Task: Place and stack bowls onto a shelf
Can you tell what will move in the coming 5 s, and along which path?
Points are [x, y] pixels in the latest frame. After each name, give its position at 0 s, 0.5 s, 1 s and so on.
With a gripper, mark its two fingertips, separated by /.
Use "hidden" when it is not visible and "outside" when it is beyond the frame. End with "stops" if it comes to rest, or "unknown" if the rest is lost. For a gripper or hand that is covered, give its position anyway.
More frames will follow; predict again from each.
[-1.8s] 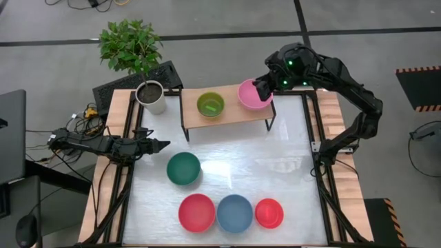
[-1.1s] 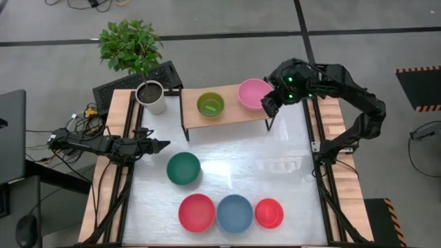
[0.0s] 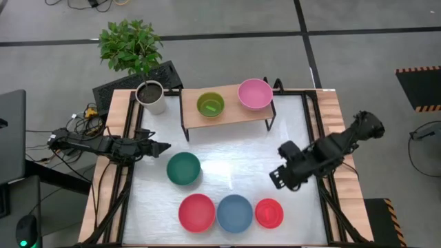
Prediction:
small red bowl: [269, 214] [269, 214] [269, 214] [269, 214] [269, 214] [269, 214] [269, 214] [269, 212] [271, 200] [264, 178] [243, 154]
robot's right gripper: [280, 175]/[287, 171] [279, 187]/[285, 181] [280, 190]/[285, 182] [280, 189]/[284, 182] [278, 189]/[284, 182] [277, 201]/[282, 194] [274, 203]/[279, 196] [275, 204]/[279, 199] [279, 191]/[279, 191] [275, 173]/[275, 173] [251, 149]/[251, 149]

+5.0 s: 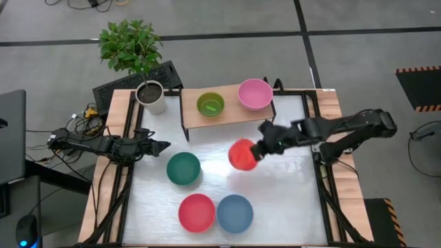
small red bowl: [243, 154] [220, 112] [212, 99] [213, 98] [210, 103] stops
robot's right gripper: [251, 149]/[251, 149] [229, 106]/[229, 105] [220, 93]/[221, 93] [220, 92]/[221, 91] [216, 90]/[220, 87] [218, 85]/[221, 82] [256, 108]/[259, 104] [292, 116]/[294, 112] [286, 135]/[289, 130] stops

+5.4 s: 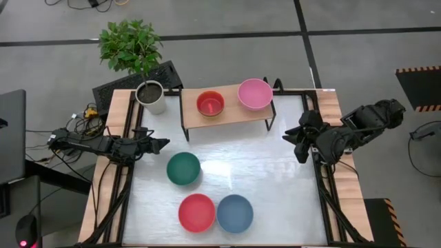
robot's left gripper: [167, 139]/[169, 140] [167, 139]/[169, 140] [167, 140]/[169, 140] [167, 141]/[169, 142] [167, 142]/[169, 143] [168, 142]/[170, 144] [169, 148]/[170, 150] stops
robot's right gripper: [283, 137]/[286, 132] [282, 137]/[285, 133] [278, 139]/[280, 134] [275, 144]/[278, 136] [264, 159]/[267, 149] [252, 175]/[256, 165] [243, 189]/[246, 179] [241, 199]/[245, 189] [242, 200]/[245, 190] [241, 195]/[245, 186] [238, 196]/[242, 187]

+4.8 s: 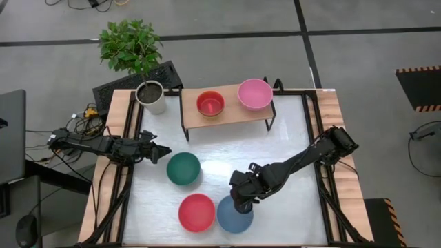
blue bowl: [235, 214] [235, 214] [235, 214] [235, 214] [236, 210] [238, 186] [256, 120] [266, 77] [262, 76] [260, 83] [260, 86]
robot's right gripper: [239, 195]/[243, 185] [239, 198]/[242, 189] [237, 201]/[241, 192] [240, 202]/[243, 193] [243, 197]/[244, 196] [245, 178]/[245, 177] [262, 114]/[262, 114] [283, 73]/[283, 73] [275, 77]/[275, 77] [271, 82]/[272, 82] [272, 84]/[272, 84]

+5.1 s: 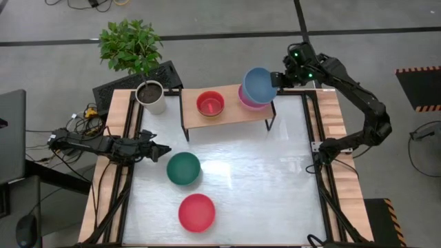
robot's right gripper: [271, 84]/[273, 84] [269, 83]/[274, 82] [268, 76]/[273, 76] [267, 76]/[271, 75] [272, 81]/[272, 81] [273, 80]/[273, 80] [271, 77]/[271, 76] [268, 77]/[268, 77] [263, 78]/[263, 77] [267, 79]/[267, 79] [252, 68]/[252, 68]

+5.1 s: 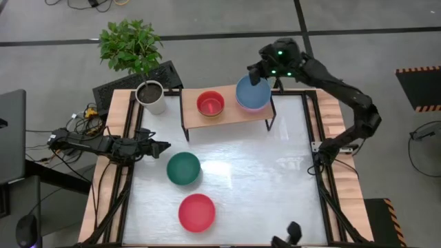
dark green bowl: [183, 169] [183, 169] [183, 169] [183, 169] [183, 169] [187, 169] [188, 164] [218, 128] [253, 85] [254, 87] [254, 92]
robot's right gripper: [248, 67]/[248, 67] [242, 75]/[242, 75] [246, 96]/[247, 95] [211, 146]/[217, 140] [195, 161]/[201, 157] [200, 165]/[203, 163] [200, 157]/[200, 157] [228, 121]/[229, 121] [267, 85]/[268, 85] [270, 86]/[270, 86] [268, 87]/[273, 87]

